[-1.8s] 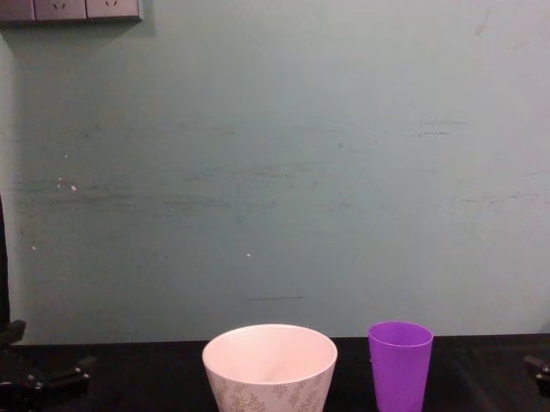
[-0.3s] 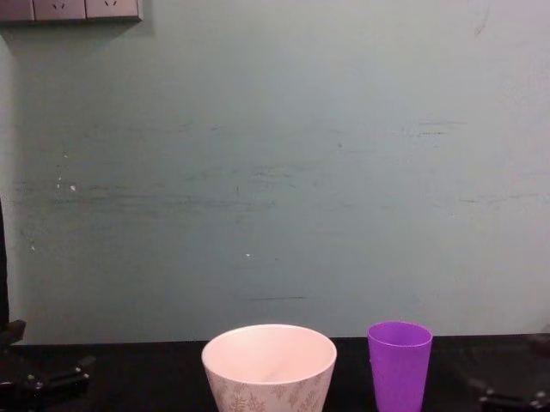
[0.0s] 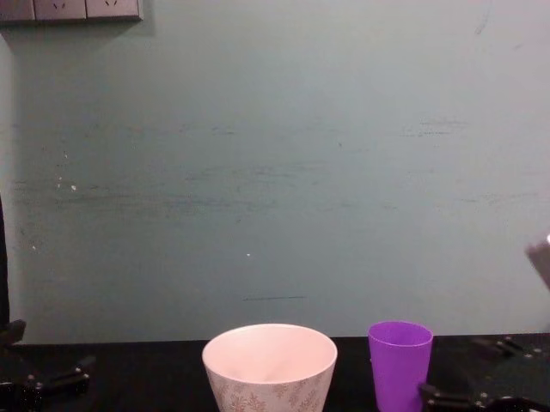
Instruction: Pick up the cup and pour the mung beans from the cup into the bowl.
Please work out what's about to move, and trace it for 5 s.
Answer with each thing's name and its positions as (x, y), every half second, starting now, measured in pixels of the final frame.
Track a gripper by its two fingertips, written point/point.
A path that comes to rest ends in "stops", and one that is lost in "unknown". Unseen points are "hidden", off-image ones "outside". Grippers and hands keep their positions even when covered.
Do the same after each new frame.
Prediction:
purple plastic cup: (400, 369) (400, 369) (400, 369) (400, 367) (398, 334) (396, 305) (394, 294) (394, 295) (383, 286) (353, 286) (324, 291)
robot's right gripper: (423, 389)/(474, 346) (382, 377)/(431, 339) (366, 363)/(415, 333) (362, 360)/(407, 336) (365, 339)/(402, 319) (361, 289)/(399, 268) (360, 285)/(398, 265) (360, 287)/(398, 266) (352, 290)/(384, 256) (317, 279)/(343, 240) (292, 312)/(311, 265)

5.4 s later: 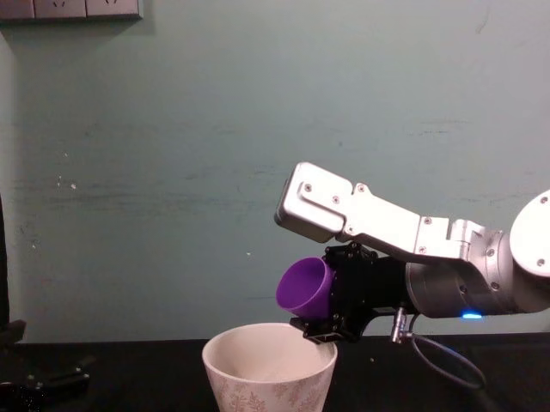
purple plastic cup: (321, 296) (325, 294) (326, 293) (323, 292) (320, 294) (317, 296) (314, 299) (312, 301) (309, 301) stops
robot's right gripper: (295, 322)/(309, 271) (302, 320)/(309, 268) (307, 321)/(309, 269) (303, 321)/(303, 268) (301, 326)/(297, 273) (299, 328)/(290, 275) (300, 331)/(288, 278) (301, 333)/(287, 280) (298, 333)/(282, 281) stops

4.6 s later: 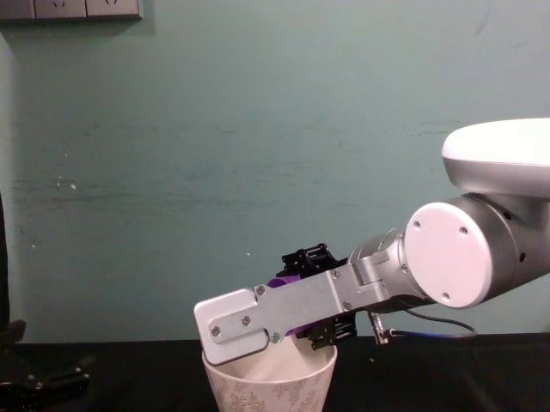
purple plastic cup: (308, 301) (305, 302) (303, 303) (303, 303) (303, 303) (302, 303) (302, 302) (302, 302) (302, 294) (301, 285) (313, 286)
robot's right gripper: (300, 333)/(282, 281) (298, 335)/(279, 284) (298, 337)/(278, 287) (298, 337)/(278, 287) (299, 337)/(278, 287) (297, 338)/(276, 287) (297, 338)/(276, 287) (298, 337)/(276, 287) (304, 330)/(277, 283) (313, 319)/(271, 285) (311, 315)/(267, 285)

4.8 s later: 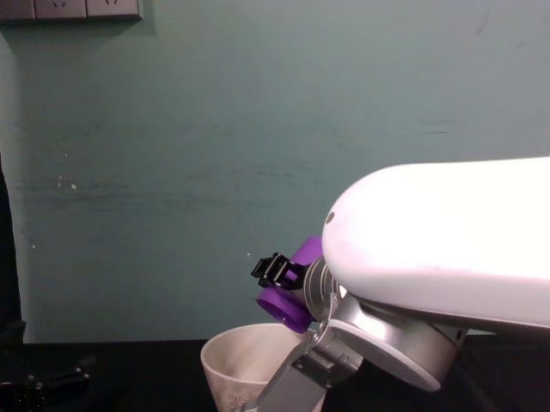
purple plastic cup: (299, 283) (334, 291) (370, 299) (405, 306) (404, 305) (413, 312) (419, 324) (414, 340) (408, 356) (401, 365) (398, 365)
robot's right gripper: (311, 316)/(266, 286) (321, 300)/(284, 260) (367, 313)/(374, 257) (373, 325)/(394, 276) (372, 324)/(393, 274) (381, 323)/(410, 280) (382, 318)/(419, 295) (379, 328)/(416, 311) (375, 345)/(411, 328) (368, 355)/(403, 336) (366, 354)/(400, 335)

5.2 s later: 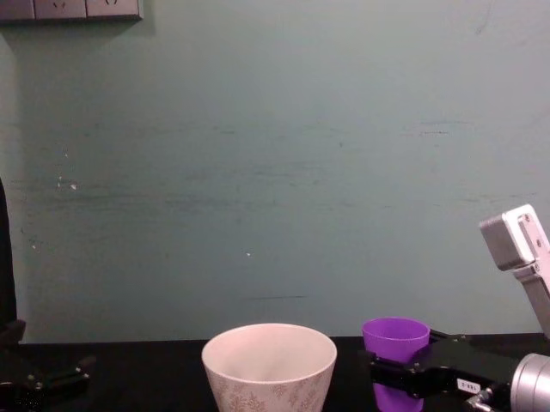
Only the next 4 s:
robot's right gripper: (364, 356)/(398, 336) (357, 353)/(402, 327) (361, 293)/(413, 273) (430, 278)/(489, 268) (451, 322)/(510, 312) (446, 336)/(504, 326) stops

